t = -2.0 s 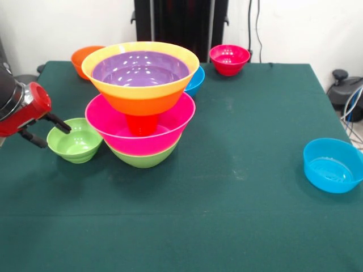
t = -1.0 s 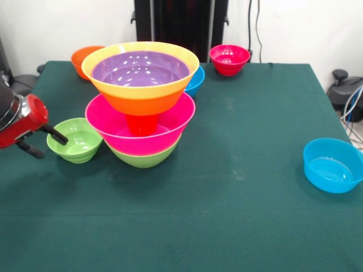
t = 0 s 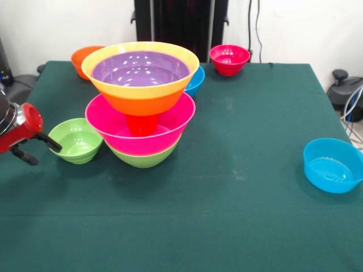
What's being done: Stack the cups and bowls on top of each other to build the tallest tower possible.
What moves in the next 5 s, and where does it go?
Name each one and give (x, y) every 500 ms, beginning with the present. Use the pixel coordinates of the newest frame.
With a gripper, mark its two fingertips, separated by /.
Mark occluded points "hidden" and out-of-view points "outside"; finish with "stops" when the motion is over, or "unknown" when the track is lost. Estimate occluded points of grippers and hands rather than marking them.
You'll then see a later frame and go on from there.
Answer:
small green bowl: (75, 141) (76, 141) (75, 141) (75, 141) (75, 141) (68, 142) (48, 146) (24, 142) (6, 127) hidden hidden
red robot gripper: (37, 163)/(60, 150) (39, 160)/(62, 147) (48, 152)/(58, 146) (48, 151)/(57, 146) (48, 150)/(56, 146) (41, 153)/(49, 148) (19, 156)/(27, 151) (1, 156)/(8, 151) outside outside outside

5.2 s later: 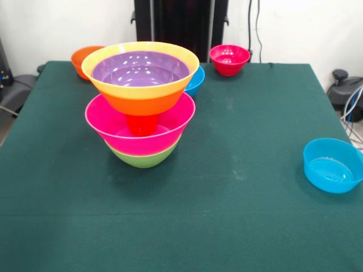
small green bowl: hidden (4, 15) (9, 0) hidden hidden hidden hidden (85, 0) (95, 5) (106, 14) (117, 18)
red robot gripper: outside outside outside outside outside outside outside outside outside (75, 12)/(85, 7) (85, 14)/(95, 10)

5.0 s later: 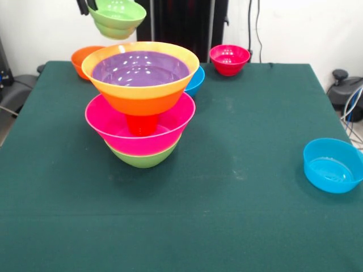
small green bowl: (117, 18) (126, 8) (133, 0) (125, 0) (120, 4) (119, 9) (124, 12) (129, 16) (133, 22) (134, 27) (132, 33)
red robot gripper: (85, 14)/(95, 10) (93, 6)/(103, 1) outside outside outside (84, 10)/(95, 5) (90, 15)/(100, 9) (95, 19)/(105, 14) (100, 27)/(109, 21) (100, 33)/(110, 27) (99, 39)/(108, 33)

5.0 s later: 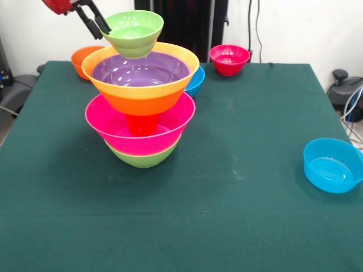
small green bowl: (132, 33) (127, 32) (125, 24) (121, 25) (116, 39) (119, 46) (136, 47) (146, 47) (151, 48) (151, 51) (145, 50)
red robot gripper: (99, 39)/(108, 33) (92, 35)/(103, 29) (89, 25)/(100, 19) (83, 24)/(95, 17) (77, 34)/(89, 28) (80, 41)/(92, 35) (98, 44)/(110, 38) (109, 45)/(120, 39) (115, 46)/(126, 40) (116, 51)/(126, 45) (111, 50)/(121, 44)

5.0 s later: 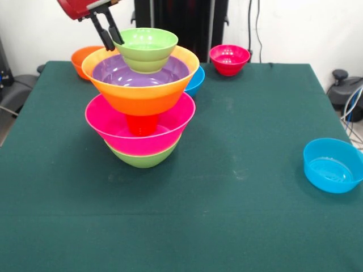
small green bowl: (145, 50) (142, 50) (141, 56) (143, 68) (147, 73) (149, 72) (149, 72) (145, 72) (142, 73) stops
red robot gripper: (111, 50)/(121, 44) (108, 49)/(118, 44) (107, 55)/(117, 49) (110, 68)/(120, 63) (116, 74)/(125, 70) (117, 74)/(126, 70) (117, 74)/(126, 70) (114, 73)/(123, 69) (109, 74)/(125, 68) (102, 76)/(130, 65) (102, 76)/(130, 65)

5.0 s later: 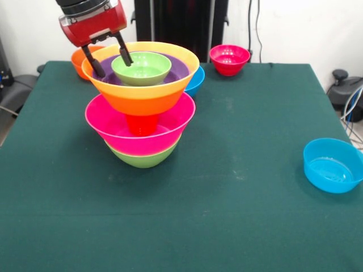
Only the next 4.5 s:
red robot gripper: (102, 76)/(130, 65) (91, 63)/(121, 52) (94, 47)/(125, 36) (111, 39)/(142, 27) (141, 38)/(171, 26) (187, 38)/(217, 25) (225, 29)/(257, 20) (259, 26)/(295, 19) (261, 36)/(297, 33) (230, 51)/(263, 53)

